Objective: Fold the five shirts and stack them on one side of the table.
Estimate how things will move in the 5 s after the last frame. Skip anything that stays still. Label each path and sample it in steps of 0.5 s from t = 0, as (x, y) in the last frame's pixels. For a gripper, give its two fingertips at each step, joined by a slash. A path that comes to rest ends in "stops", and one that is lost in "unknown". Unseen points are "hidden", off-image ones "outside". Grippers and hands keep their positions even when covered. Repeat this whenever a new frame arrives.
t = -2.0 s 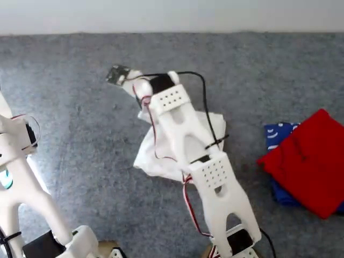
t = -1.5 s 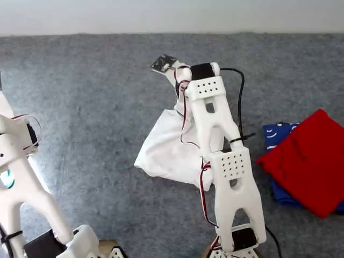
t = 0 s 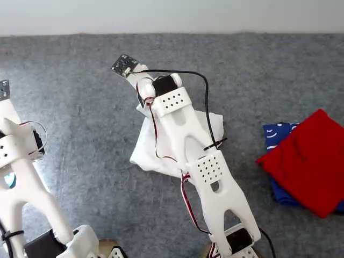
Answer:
white folded shirt: (178, 142) (174, 136) stops
left gripper: (28, 160)/(34, 158) (24, 162)/(31, 160) (24, 162)/(31, 160) (24, 162)/(31, 160) (24, 164)/(30, 161) (23, 172)/(29, 169) (24, 175)/(31, 173) (26, 177)/(32, 175) (29, 180)/(36, 178) (31, 182)/(38, 180) (32, 183)/(38, 181)
right gripper: (154, 116)/(158, 112) (147, 112)/(151, 108) (149, 111)/(153, 107) (152, 115)/(157, 111) (150, 112)/(154, 108) (168, 111)/(172, 107) (179, 148)/(183, 144) (188, 153)/(193, 149) (186, 142)/(191, 139) (191, 126)/(196, 124) (191, 121)/(197, 119)

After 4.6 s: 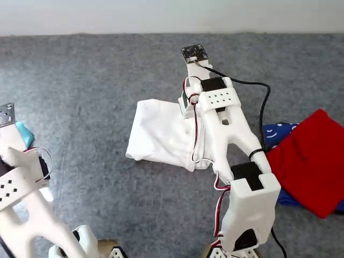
right gripper: (192, 123)/(198, 121) (191, 120)/(197, 119) (199, 121)/(205, 119) (211, 118)/(217, 116) (186, 127)/(191, 124) (150, 141)/(155, 137) (134, 144)/(139, 140) (143, 123)/(146, 118) (147, 120)/(151, 115) (149, 117)/(153, 113) (179, 107)/(183, 104)

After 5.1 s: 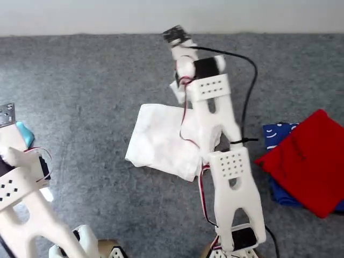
white folded shirt: (174, 141) (174, 141) (174, 141) (175, 141) (176, 139) (178, 138) (180, 138) (180, 138) (180, 138) (180, 138) (190, 144)
right gripper: (186, 105)/(191, 103) (200, 113)/(206, 111) (200, 122)/(205, 120) (200, 128)/(205, 127) (204, 125)/(209, 123) (209, 121)/(214, 119) (212, 121)/(216, 119) (194, 119)/(200, 117) (190, 143)/(196, 143) (190, 148)/(197, 147) (206, 150)/(212, 147)

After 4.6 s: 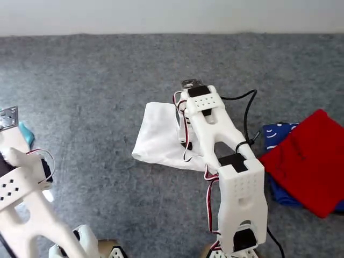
white folded shirt: (181, 138) (193, 145) (195, 145) (195, 140) (195, 139) (195, 139) (195, 138) (203, 138) (224, 139) (272, 138) (302, 142)
right gripper: (190, 148)/(198, 147) (210, 151)/(215, 147) (214, 137)/(216, 130) (209, 120)/(216, 118) (198, 118)/(220, 119) (189, 133)/(219, 139) (188, 138)/(209, 146) (201, 140)/(211, 143) (226, 138)/(233, 138) (272, 137)/(277, 137) (305, 138)/(313, 138)

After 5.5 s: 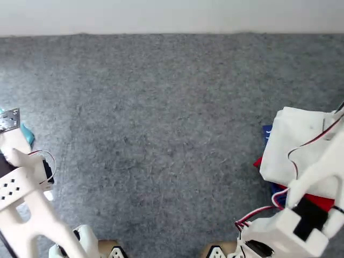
teal shirt: (5, 147) (5, 147) (5, 147) (5, 147) (5, 147) (5, 147) (5, 147) (5, 146) (3, 134) (22, 104) (105, 134)
left gripper: (35, 185)/(41, 183) (35, 185)/(41, 183) (28, 180)/(35, 177) (7, 174)/(16, 170) outside outside outside outside outside (16, 94)/(24, 93) (88, 118)/(105, 121)
right gripper: (322, 140)/(334, 140) (321, 143)/(339, 144) (319, 138)/(336, 139) (301, 156)/(318, 156) (294, 164)/(311, 164) (291, 170)/(307, 170) (288, 176)/(304, 174) stops

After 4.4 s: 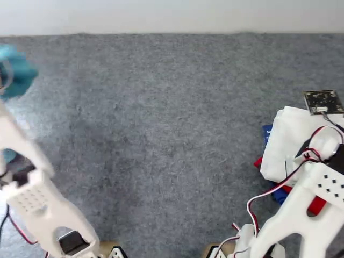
teal shirt: (5, 98) (89, 128) (138, 149) (135, 157) (134, 159) (134, 159) (134, 159) (134, 159) (142, 150) (172, 158) (171, 162)
left gripper: (2, 89)/(8, 87) (74, 113)/(89, 115) (91, 138)/(110, 141) (26, 165)/(42, 161) (3, 183)/(11, 178) outside outside outside (9, 170)/(20, 166) (60, 127)/(78, 128) (101, 123)/(119, 125)
right gripper: (289, 177)/(305, 176) (289, 177)/(305, 176) (282, 178)/(298, 176) (267, 178)/(282, 174) (209, 173)/(223, 166) (178, 176)/(190, 167) (173, 177)/(182, 170) (171, 177)/(176, 173) (190, 150)/(195, 146) (216, 152)/(221, 146) (217, 168)/(222, 163)

